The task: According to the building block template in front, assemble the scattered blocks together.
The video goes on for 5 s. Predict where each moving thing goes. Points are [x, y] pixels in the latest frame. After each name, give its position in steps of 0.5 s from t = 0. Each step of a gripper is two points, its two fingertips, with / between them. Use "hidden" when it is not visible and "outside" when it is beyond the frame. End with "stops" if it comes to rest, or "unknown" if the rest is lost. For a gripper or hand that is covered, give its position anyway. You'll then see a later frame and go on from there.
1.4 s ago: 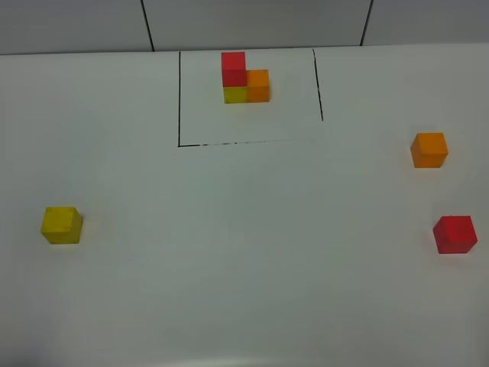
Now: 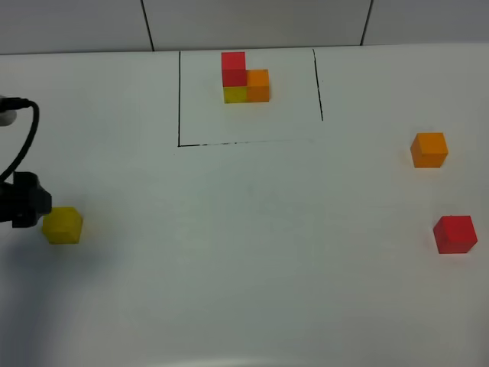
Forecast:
yellow cube: [62, 225] [62, 225] [62, 225] [62, 223] [82, 203] [175, 169] [207, 174] [223, 184] [232, 190] stops
left gripper: [26, 223]/[0, 220] [66, 247]/[7, 241] [73, 238]/[15, 237] [74, 230]/[44, 224] [90, 210]/[69, 199] [178, 177]/[172, 161] [208, 186]/[206, 164] [222, 200]/[223, 173] [228, 210]/[234, 176] [224, 212]/[238, 169] outside

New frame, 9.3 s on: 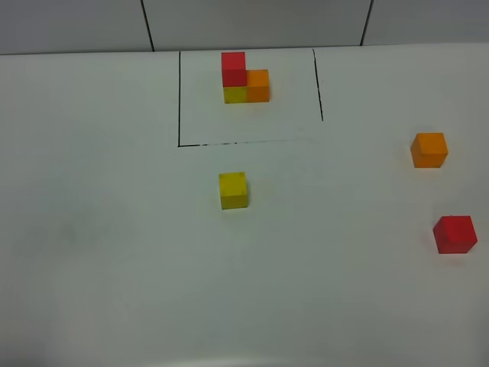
orange cube: [429, 150] [429, 150] [429, 150] [429, 150] [429, 150] [416, 155] [379, 169] [336, 186] [296, 197] [281, 194] [271, 192]
right gripper: outside [487, 239]/[487, 233] [455, 191]/[486, 181] [417, 164]/[467, 154] [396, 150]/[456, 141] [397, 165]/[443, 155] [377, 185]/[393, 163] [348, 207]/[344, 176] [317, 220]/[310, 188] [301, 215]/[295, 184] [289, 211]/[284, 181]

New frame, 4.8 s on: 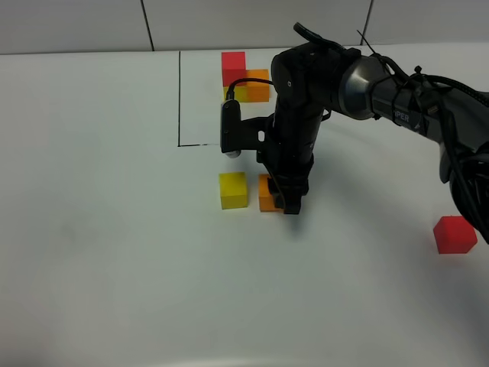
orange cube: [273, 193] [268, 191] [262, 190] [258, 189] stops
red cube: [455, 234] [455, 234] [455, 234] [455, 234] [455, 234] [455, 234] [455, 234] [455, 234] [421, 218] [372, 197] [315, 180]
right gripper: [291, 211]/[286, 181] [286, 212]/[281, 181] [280, 213]/[275, 180] [275, 213]/[272, 180] [266, 215]/[275, 171] [309, 206]/[338, 165] [377, 191]/[428, 164] [418, 219]/[477, 202] [402, 225]/[447, 204] [365, 221]/[388, 191] [317, 214]/[323, 178]

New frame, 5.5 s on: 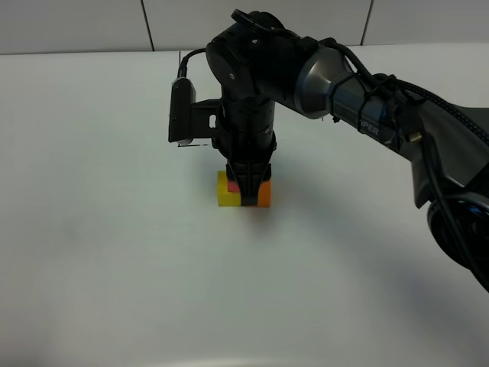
red cube: [241, 173] [232, 174] [231, 177] [232, 176] [229, 174] stops
right gripper: [249, 203]/[248, 168] [237, 204]/[237, 170] [236, 205]/[236, 171] [237, 205]/[237, 171] [235, 204]/[235, 169] [234, 203]/[234, 168] [236, 203]/[233, 162] [238, 203]/[233, 155] [251, 180]/[260, 133] [288, 167]/[316, 128] [371, 185]/[416, 153]

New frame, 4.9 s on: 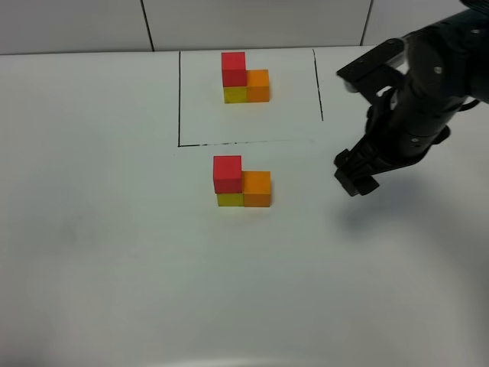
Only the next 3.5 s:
right gripper: [359, 192]/[403, 158] [405, 164]/[455, 138] outside outside outside outside outside outside

